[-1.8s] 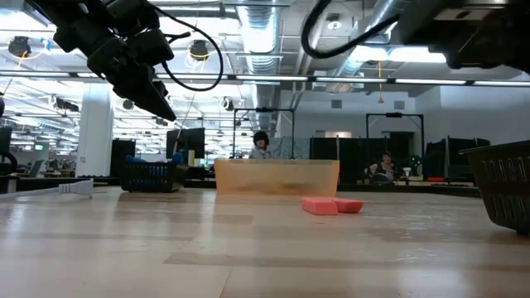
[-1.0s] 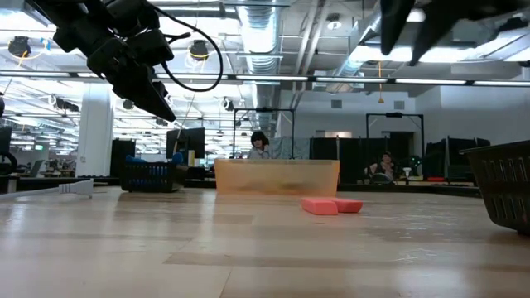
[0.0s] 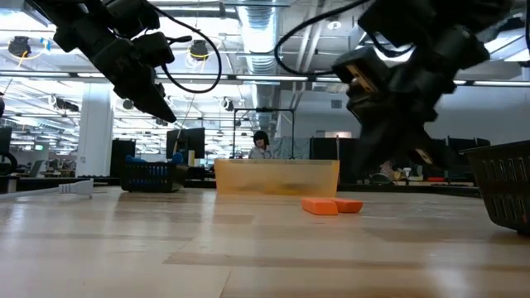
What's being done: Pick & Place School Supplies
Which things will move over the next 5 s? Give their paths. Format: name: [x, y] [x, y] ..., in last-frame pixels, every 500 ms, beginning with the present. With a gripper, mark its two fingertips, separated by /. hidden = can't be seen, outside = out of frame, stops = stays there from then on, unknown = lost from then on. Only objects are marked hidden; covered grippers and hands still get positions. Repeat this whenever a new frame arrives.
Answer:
pink eraser: [340, 204] [340, 204] [340, 204] [341, 204] [341, 204] [342, 204] [345, 204] [351, 203] [357, 202] stops
robot's left gripper: [174, 121]/[171, 117] [174, 122]/[171, 117] [174, 122]/[171, 117] [174, 122]/[171, 117] [174, 122]/[171, 118] [173, 122]/[170, 118] [173, 122]/[170, 118] [173, 122]/[170, 118] [173, 123]/[170, 118] [163, 136]/[160, 132] [171, 130]/[168, 125]
robot's right gripper: [354, 175]/[354, 175] [342, 189]/[342, 189] [336, 204]/[336, 204] [341, 211]/[341, 211] [342, 214]/[342, 214] [346, 217]/[346, 217] [355, 220]/[355, 220] [361, 223]/[361, 223] [373, 229]/[373, 229] [367, 203]/[367, 203] [348, 204]/[348, 204]

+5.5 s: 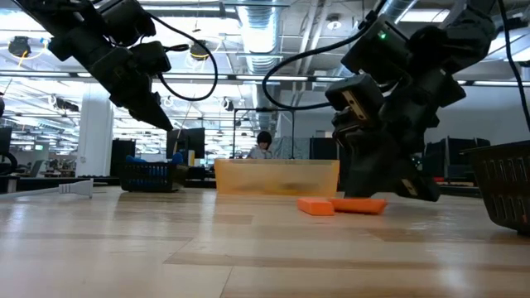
pink eraser: [357, 205] [358, 202] [358, 200] [358, 200] [358, 200] [358, 200] [358, 200] [357, 199] [352, 193] [347, 186] [350, 96]
robot's left gripper: [171, 130]/[169, 125] [171, 129]/[169, 125] [174, 127]/[172, 122] [182, 120]/[179, 115] stops
robot's right gripper: [349, 206]/[349, 206] [332, 178]/[332, 178] [307, 118]/[307, 119] [346, 93]/[359, 105] [349, 152]/[368, 159] [344, 154]/[360, 160] [345, 165]/[362, 169] [334, 171]/[351, 177] [361, 216]/[373, 215] [367, 214]/[368, 214] [330, 99]/[332, 102]

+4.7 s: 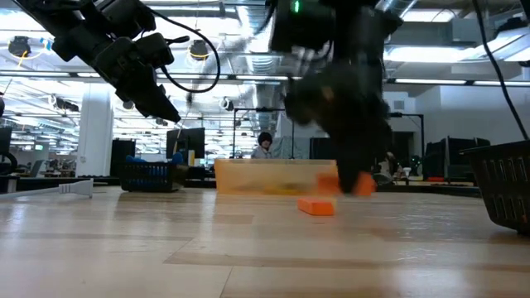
pink eraser: [345, 184] [386, 58] [526, 40] [528, 95] hidden hidden hidden hidden hidden hidden hidden
robot's left gripper: [179, 120]/[176, 115] [180, 119]/[178, 113] [182, 117]/[179, 112] [182, 117]/[179, 112] [180, 108]/[176, 100] [170, 49]/[170, 48] [210, 86]/[210, 86] [215, 76]/[215, 76] [214, 77]/[214, 77] [217, 83]/[217, 83] [216, 85]/[216, 85]
robot's right gripper: [346, 191]/[347, 192] [398, 59]/[400, 61] outside outside outside [379, 44]/[380, 45] [357, 61]/[357, 61] [351, 127]/[351, 127] [335, 172]/[335, 172] [310, 189]/[310, 189] [314, 191]/[314, 191]

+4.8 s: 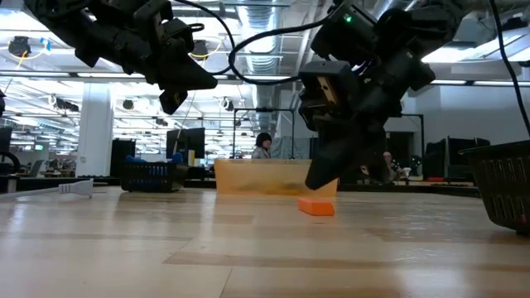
pink eraser: [316, 206] [316, 206] [316, 206] [316, 206] [316, 205] [318, 202] [324, 201] [330, 200] stops
robot's left gripper: [216, 85]/[216, 85] [215, 86]/[215, 86] [214, 88]/[214, 88] [215, 89]/[215, 89] [214, 90]/[214, 90] [213, 92]/[213, 92] [213, 93]/[213, 93] [212, 93]/[212, 93] [212, 93]/[212, 93] [205, 108]/[204, 101] [201, 121]/[198, 113]
robot's right gripper: [309, 187]/[309, 187] [312, 191]/[312, 191] [299, 177]/[299, 177] [308, 182]/[308, 182] [305, 199]/[305, 199] [318, 207]/[318, 207] [331, 214]/[331, 214] [333, 214]/[333, 214] [330, 141]/[333, 147] [336, 122]/[350, 141] [310, 163]/[330, 176]

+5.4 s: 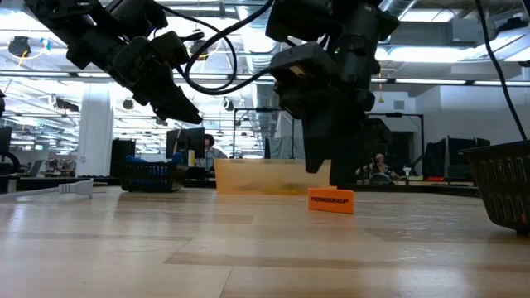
pink eraser: [331, 200] [331, 200] [331, 200] [323, 190] [290, 126] [339, 39] [402, 99] [465, 160] [516, 209] stops
robot's left gripper: [200, 122]/[197, 114] [200, 122]/[197, 115] [198, 124]/[195, 117] [196, 126]/[193, 119] [201, 115]/[199, 107] [177, 2]/outside outside [157, 5]/[157, 5] [156, 2]/[156, 1] [162, 10]/[162, 10] outside
robot's right gripper: [312, 173]/[333, 185] [324, 184]/[344, 193] [321, 209]/[341, 215] [329, 214]/[331, 214] [270, 133]/[272, 135] [334, 21]/[335, 24] outside outside outside [477, 53]/[487, 81] outside

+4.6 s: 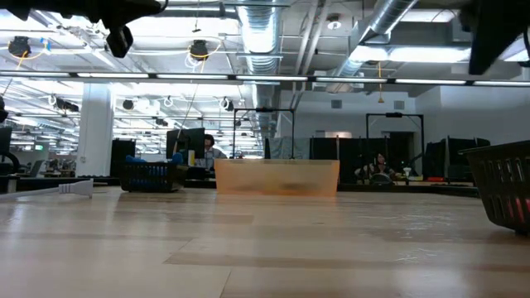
robot's left gripper: [162, 11]/[162, 10] outside outside outside [123, 32]/[123, 32] [148, 96]/[148, 96] [142, 78]/[142, 78] stops
robot's right gripper: [470, 48]/[466, 75] outside outside outside [444, 41]/[429, 69] [447, 87]/[434, 105] [502, 91]/[470, 120] [506, 99]/[471, 125] stops

